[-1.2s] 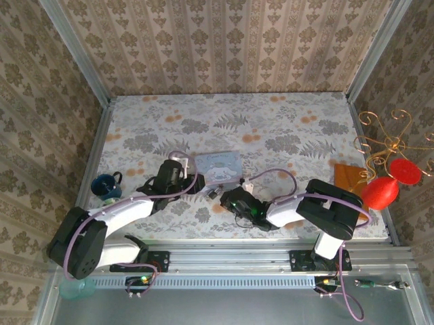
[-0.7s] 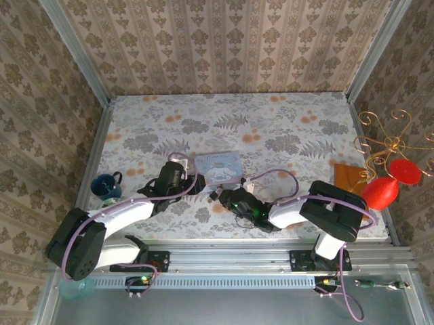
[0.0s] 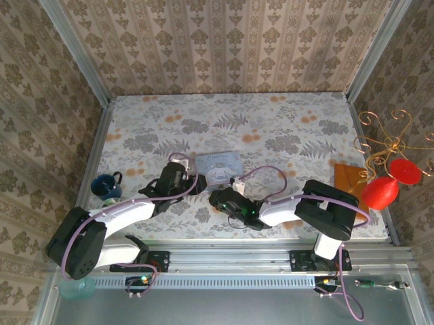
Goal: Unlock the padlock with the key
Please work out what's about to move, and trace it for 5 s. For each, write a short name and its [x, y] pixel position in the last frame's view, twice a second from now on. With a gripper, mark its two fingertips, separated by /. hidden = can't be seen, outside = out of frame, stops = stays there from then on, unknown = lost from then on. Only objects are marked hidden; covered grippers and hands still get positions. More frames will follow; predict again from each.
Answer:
light blue tin box: [219, 170] [218, 168] [218, 167] [218, 167] [219, 163] [220, 155] [221, 148] [219, 142] [216, 137] stops
small black padlock: hidden hidden [218, 191] [222, 188] [225, 187] [229, 189] [233, 190] hidden hidden hidden hidden
robot's left gripper: [197, 181]/[205, 180] [198, 182]/[206, 181] [196, 182]/[204, 180] [198, 182]/[206, 181] [198, 182]/[206, 180] [197, 180]/[205, 179] [199, 163]/[207, 161] [192, 139]/[201, 137] [174, 136]/[191, 133] [161, 168]/[183, 166] [151, 170]/[174, 168]
robot's right gripper: [214, 195]/[220, 198] [216, 195]/[220, 197] [220, 193]/[221, 194] [225, 190]/[225, 191] [227, 186]/[228, 186] [234, 187]/[235, 188] [237, 189]/[238, 189] [236, 194]/[237, 194] [237, 201]/[238, 201] [231, 201]/[235, 201] [236, 203]/[247, 204]

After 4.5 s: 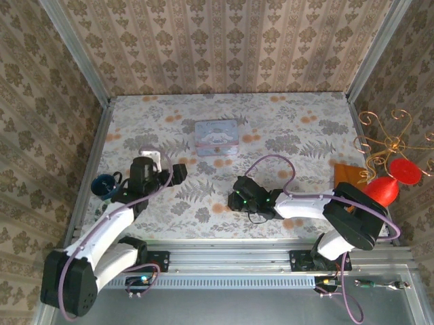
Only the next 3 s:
robot's left gripper: [161, 168]/[183, 166] [151, 171]/[174, 168] [135, 165]/[160, 161] [128, 158]/[154, 156] [130, 157]/[154, 157] [130, 156]/[154, 156] [129, 154]/[152, 153]
robot's right gripper: [231, 201]/[235, 201] [236, 203]/[247, 204] [248, 191]/[265, 189] [272, 182]/[293, 174] [286, 176]/[312, 170] [280, 165]/[302, 158] [281, 156]/[303, 152]

